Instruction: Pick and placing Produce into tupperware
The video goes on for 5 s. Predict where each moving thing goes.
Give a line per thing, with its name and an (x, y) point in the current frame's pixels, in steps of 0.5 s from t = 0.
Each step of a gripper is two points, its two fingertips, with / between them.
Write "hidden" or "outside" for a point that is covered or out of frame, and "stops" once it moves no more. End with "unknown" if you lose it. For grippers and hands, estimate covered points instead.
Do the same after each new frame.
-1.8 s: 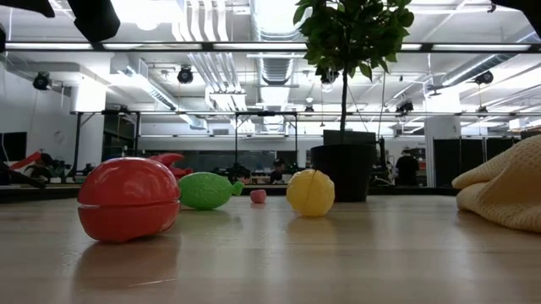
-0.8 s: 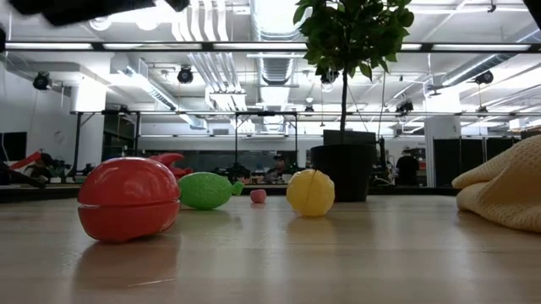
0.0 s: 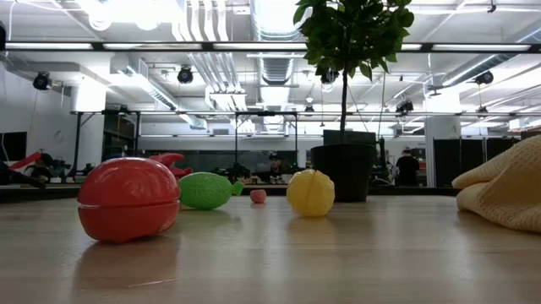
small pink toy fruit: hidden hidden hidden hidden hidden hidden hidden hidden hidden (280, 149) (253, 80)
robot's right gripper: outside (400, 5)/(395, 12) (377, 61)/(374, 72) (341, 132)/(348, 133) (304, 187)/(313, 183) (293, 195)/(302, 192) (289, 205)/(299, 201) (292, 205)/(298, 202) (292, 203)/(296, 202) (274, 151)/(277, 152) (242, 75)/(244, 79)

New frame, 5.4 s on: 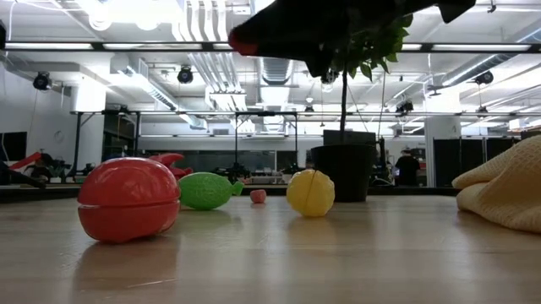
small pink toy fruit: (244, 42) (195, 30) hidden hidden (145, 55) hidden hidden hidden hidden hidden hidden
robot's right gripper: (233, 43)/(235, 50) (180, 29)/(184, 37) outside/(107, 4) outside (121, 64)/(126, 68) outside outside outside outside outside outside

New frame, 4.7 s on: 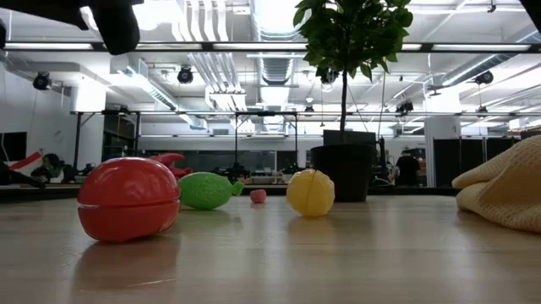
robot's right gripper: outside outside outside outside outside outside outside/(81, 14) (232, 37)/(228, 42) outside outside outside

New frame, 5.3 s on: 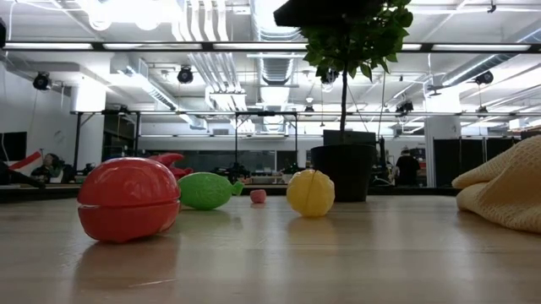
robot's right gripper: (274, 18)/(275, 21) outside outside outside (365, 64)/(335, 65) (359, 125)/(326, 123) (345, 137)/(307, 128) (337, 144)/(288, 123) (332, 198)/(283, 171) (327, 211)/(282, 188) (328, 224)/(284, 203)

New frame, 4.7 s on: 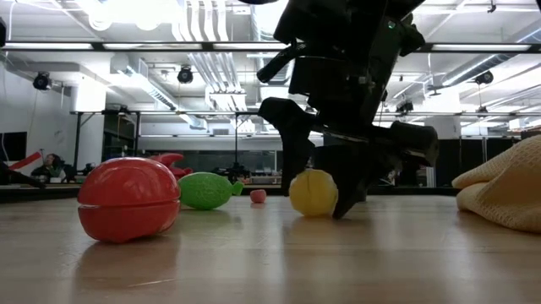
yellow toy pineapple: (314, 193) (314, 193) (295, 182) (274, 117) (229, 56) (182, 2) (46, 1) hidden hidden hidden hidden
robot's right gripper: (330, 225)/(283, 202) (322, 222)/(286, 205) (300, 204)/(273, 187) (272, 130)/(253, 129) (216, 52)/(203, 68) outside outside outside outside outside outside

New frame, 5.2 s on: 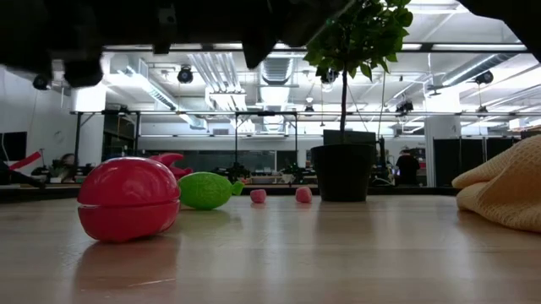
robot's right gripper: outside outside/(119, 33) outside/(278, 14) outside/(372, 6) outside outside (364, 31)/(365, 36) (358, 42)/(359, 50) (337, 120)/(348, 121) (292, 156)/(312, 152) (281, 160)/(302, 158)

